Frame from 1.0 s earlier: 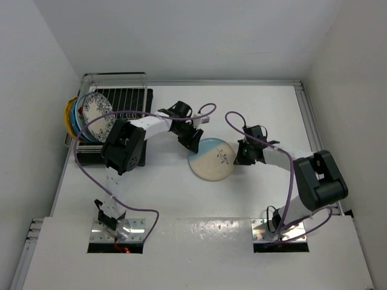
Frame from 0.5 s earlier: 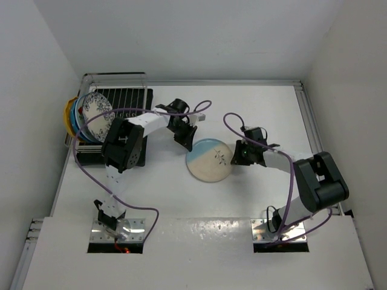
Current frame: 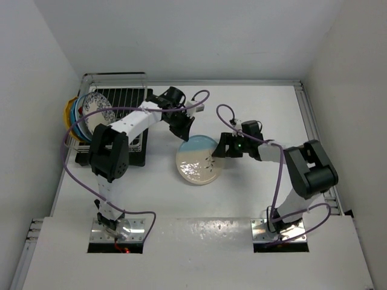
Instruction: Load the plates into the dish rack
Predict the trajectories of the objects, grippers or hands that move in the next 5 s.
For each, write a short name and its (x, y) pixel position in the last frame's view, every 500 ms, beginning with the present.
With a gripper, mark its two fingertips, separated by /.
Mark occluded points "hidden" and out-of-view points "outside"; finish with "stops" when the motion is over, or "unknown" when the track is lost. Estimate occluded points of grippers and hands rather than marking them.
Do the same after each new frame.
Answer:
blue and cream plate: (200, 159) (197, 159) (199, 153) (186, 127) (126, 67) (92, 91) (100, 105) (103, 115) (104, 117) stops
robot's left gripper: (189, 140)/(189, 140) (184, 142)/(185, 143) (194, 142)/(195, 145) (183, 121)/(185, 123) (111, 68)/(115, 69) (85, 90)/(88, 91) (95, 107)/(98, 107) (97, 115)/(99, 115) (93, 118)/(105, 118) (108, 92)/(125, 100) (130, 171)/(136, 184)
robot's right gripper: (213, 155)/(224, 154) (205, 155)/(206, 155) (209, 139)/(209, 138) (217, 122)/(229, 118) (232, 122)/(250, 120) (224, 135)/(241, 132) (230, 149)/(249, 146) (232, 148)/(250, 146) (232, 149)/(251, 147) (234, 153)/(255, 150) (242, 165)/(263, 166)

